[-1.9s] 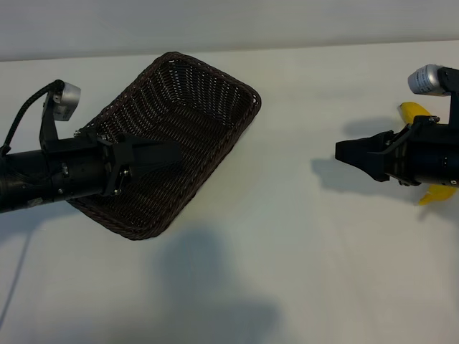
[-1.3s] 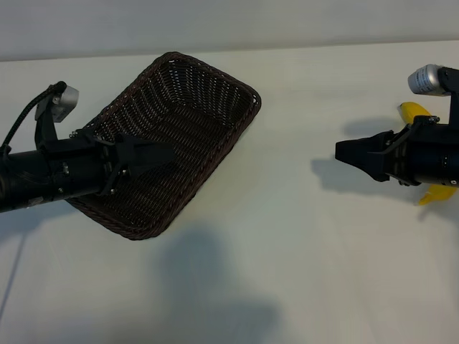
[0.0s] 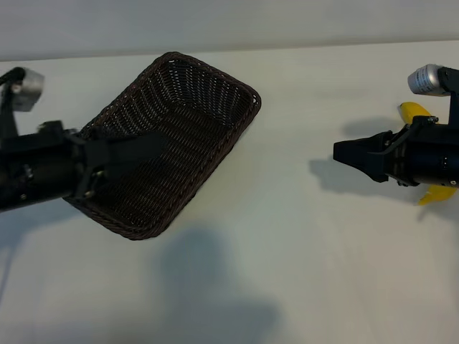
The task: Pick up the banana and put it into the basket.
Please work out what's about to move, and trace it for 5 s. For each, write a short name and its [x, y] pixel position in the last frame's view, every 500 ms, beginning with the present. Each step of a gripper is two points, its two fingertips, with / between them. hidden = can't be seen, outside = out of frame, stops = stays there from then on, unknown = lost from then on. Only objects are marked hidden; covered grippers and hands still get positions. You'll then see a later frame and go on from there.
robot's left gripper: [145, 150]/[160, 144] [93, 195]/[117, 185] [67, 217]/[94, 204] [46, 226]/[74, 211] [54, 222]/[82, 205] [60, 211]/[85, 192] [65, 215]/[89, 195] [71, 223]/[93, 201] [73, 216]/[93, 193] [76, 221]/[97, 198] [84, 210]/[104, 189]

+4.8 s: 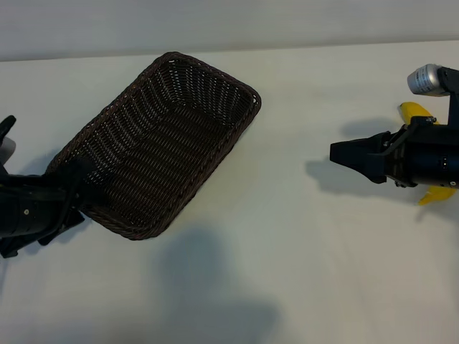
dark brown wicker basket: [156, 145] [156, 145] [153, 147] [156, 155] [169, 141] [197, 127] [217, 123] [228, 122] [236, 128] stops
robot's left gripper: [81, 214]/[101, 192] [90, 223]/[110, 201] [91, 229]/[109, 208] [93, 219]/[99, 212] [93, 205]/[100, 198] [110, 147]/[117, 143] [139, 145]/[145, 142] [149, 137]/[156, 135] [158, 139]/[165, 137] [159, 142]/[167, 140] [157, 144]/[172, 138]

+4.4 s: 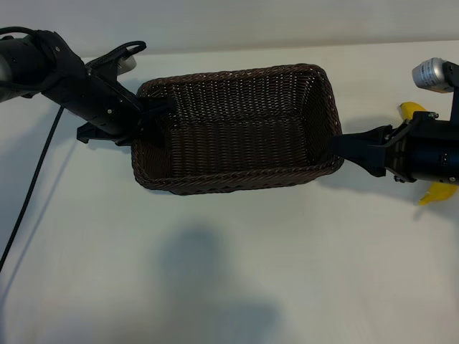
robot's left gripper: [159, 142]/[167, 139] [157, 143]/[171, 139] [152, 145]/[177, 136] [151, 147]/[178, 137] [144, 134]/[171, 125] [113, 108]/[145, 101] [103, 106]/[136, 102] [78, 131]/[112, 132] [40, 143]/[78, 146] outside/[41, 205] outside/[9, 282]

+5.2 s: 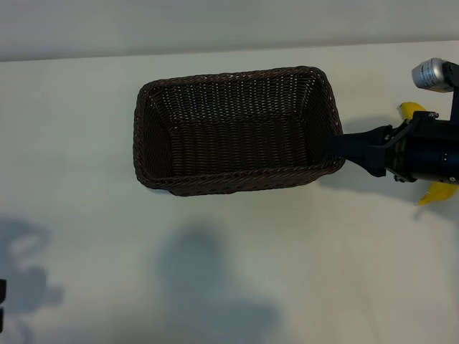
robot's right gripper: [336, 145]/[353, 143] [336, 145]/[353, 143] [336, 145]/[353, 143] [336, 145]/[353, 143] [336, 145]/[353, 143] [336, 145]/[353, 143] [339, 116]/[356, 112] [371, 116]/[394, 109] [403, 107]/[429, 98] [414, 118]/[442, 110] [428, 132]/outside

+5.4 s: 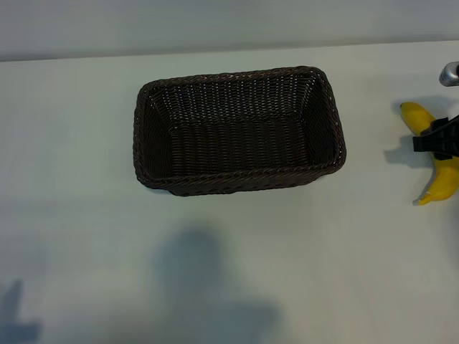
yellow banana: [437, 152] [437, 150] [437, 140] [437, 130] [420, 114] [392, 94] [364, 74] [306, 64] [261, 88] [237, 115] [237, 125]
robot's right gripper: [428, 139]/outside [431, 157]/outside [435, 159]/outside [436, 155]/outside [442, 106]/outside [411, 106]/[434, 100] [372, 84]/[390, 74] [312, 77]/[327, 61] [262, 97]/[273, 78] [248, 123]/[256, 101] [245, 133]/[251, 110]

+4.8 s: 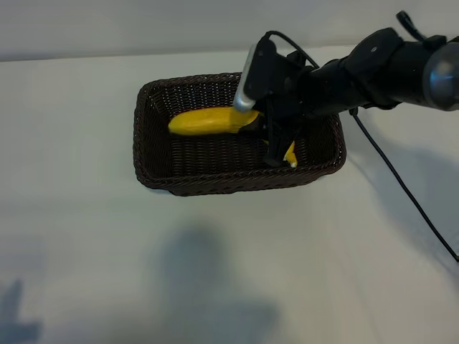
yellow banana: [235, 125] [239, 123] [240, 120] [241, 116] stops
robot's right gripper: [245, 133]/[251, 110] [248, 130]/[255, 107] [247, 133]/[255, 105] [245, 86]/[259, 56] [273, 78]/[290, 50] [359, 84]/[382, 69] [440, 92]/outside outside outside outside outside

